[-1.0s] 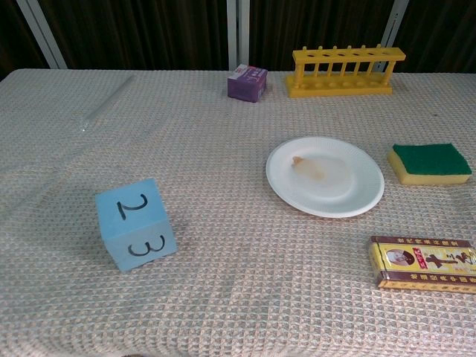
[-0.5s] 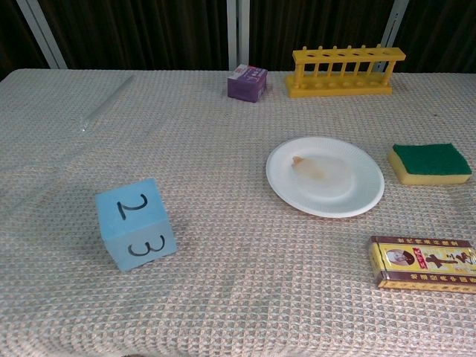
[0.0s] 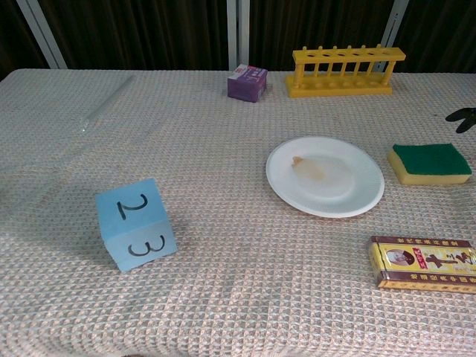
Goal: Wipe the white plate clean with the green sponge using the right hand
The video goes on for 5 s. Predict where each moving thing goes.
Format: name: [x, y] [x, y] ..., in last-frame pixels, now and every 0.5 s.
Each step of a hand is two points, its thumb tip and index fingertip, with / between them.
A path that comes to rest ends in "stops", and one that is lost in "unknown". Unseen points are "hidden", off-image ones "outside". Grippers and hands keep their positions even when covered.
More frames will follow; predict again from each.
green and yellow sponge: [429, 164] [427, 163] [424, 163] [426, 134] [380, 132] [324, 147] [308, 158] [329, 163] [340, 158] [334, 156] [315, 164]
right robot hand: [475, 173]/[446, 119] [453, 176]/[420, 131] [443, 174]/[417, 144] [447, 144]/[416, 119] [405, 134]/[368, 118] [344, 146]/[310, 133] [329, 157]/[295, 143] [352, 162]/[316, 150] [363, 156]/[326, 144] [358, 152]/[321, 142] [339, 162]/[301, 152]

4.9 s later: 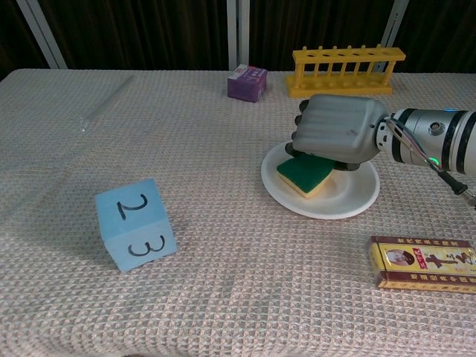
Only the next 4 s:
green and yellow sponge: [310, 167] [334, 152] [302, 153] [333, 146] [307, 159] [311, 144] [369, 111] [371, 112] [355, 112]
white plate: [320, 178] [342, 164] [312, 162] [311, 165] [310, 166] stops
right robot hand: [334, 165]/[296, 155] [357, 149]/[321, 139] [326, 149]/[289, 138] [357, 139]/[322, 131] [330, 153]/[294, 147] [333, 144]/[298, 131] [385, 120]/[358, 96] [386, 125]/[366, 94] [385, 131]/[352, 75]

